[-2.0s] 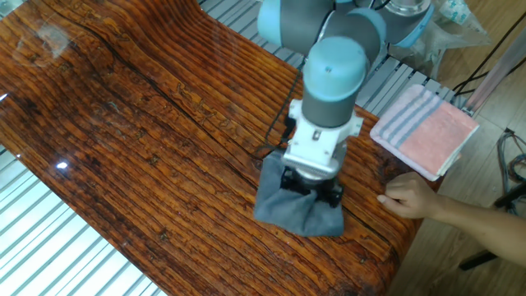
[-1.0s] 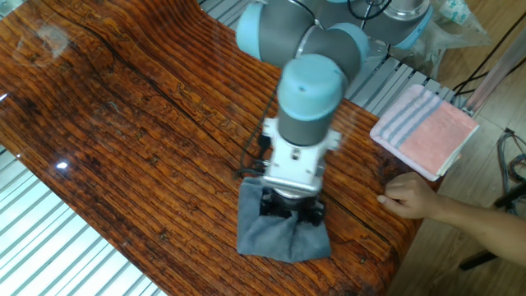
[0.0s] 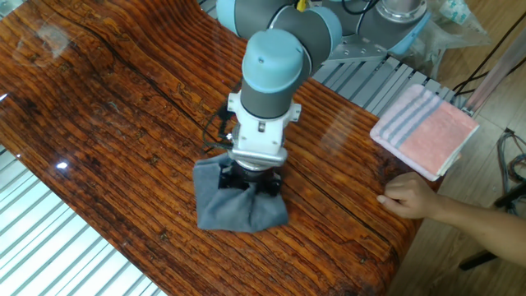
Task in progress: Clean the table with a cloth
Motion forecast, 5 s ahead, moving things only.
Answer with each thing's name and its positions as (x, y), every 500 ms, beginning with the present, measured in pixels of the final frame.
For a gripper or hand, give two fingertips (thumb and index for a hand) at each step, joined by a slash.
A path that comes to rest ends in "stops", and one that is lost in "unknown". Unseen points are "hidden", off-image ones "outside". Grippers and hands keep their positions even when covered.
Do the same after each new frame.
gray cloth: (239, 195) (245, 197) (229, 190) (201, 171) (177, 153) (189, 159) (202, 167) (202, 162) (199, 160) (170, 143) (155, 136)
gripper: (245, 193)/(245, 193) (256, 200)/(255, 199) (233, 189)/(233, 189) (202, 167)/(201, 167) (182, 150)/(181, 150) (207, 164)/(207, 164) (215, 171)/(215, 171) (219, 162)/(218, 162) (204, 160)/(204, 159) (177, 136)/(176, 136) (151, 119)/(150, 119)

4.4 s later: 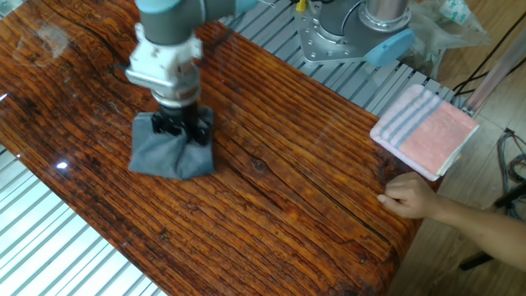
gray cloth: (173, 144) (158, 138) (143, 132) (133, 129) (141, 140) (150, 152) (161, 165) (170, 172) (179, 174) (192, 178) (205, 185)
human hand: (378, 197)/(389, 194) (378, 196)/(389, 194) (379, 196)/(389, 193) (379, 196)/(389, 193) (378, 196)/(388, 194) (377, 196)/(387, 194) (376, 196)/(387, 194) (376, 196)/(387, 194) (376, 196)/(387, 194) (376, 197)/(387, 195) (369, 222)/(362, 214)
gripper: (184, 145)/(184, 145) (159, 122)/(159, 122) (142, 130)/(141, 130) (145, 137)/(145, 137) (146, 140)/(146, 140) (160, 159)/(160, 158) (180, 176)/(180, 176) (196, 184)/(195, 184) (205, 185)/(204, 185) (218, 187)/(218, 187) (231, 197)/(231, 197)

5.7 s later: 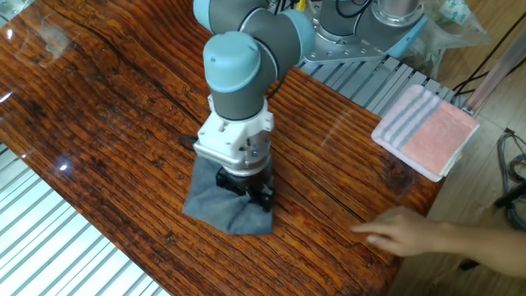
gray cloth: (230, 195) (239, 193) (244, 182) (242, 170) (241, 161) (242, 155) (244, 150) (248, 127) (244, 107) stops
human hand: (367, 239)/(350, 229) (360, 232)/(353, 226) (355, 225)/(358, 219) (353, 222)/(359, 216) (354, 222)/(361, 216) (353, 223)/(360, 216) (353, 223)/(360, 216) (353, 223)/(360, 216) (354, 223)/(360, 216) (357, 224)/(363, 217) (358, 225)/(364, 219)
gripper: (255, 208)/(255, 208) (263, 205)/(263, 205) (257, 178)/(257, 178) (254, 153)/(254, 153) (250, 130)/(250, 130) (246, 136)/(246, 136) (251, 132)/(250, 132) (262, 91)/(262, 91) (256, 69)/(255, 69) stops

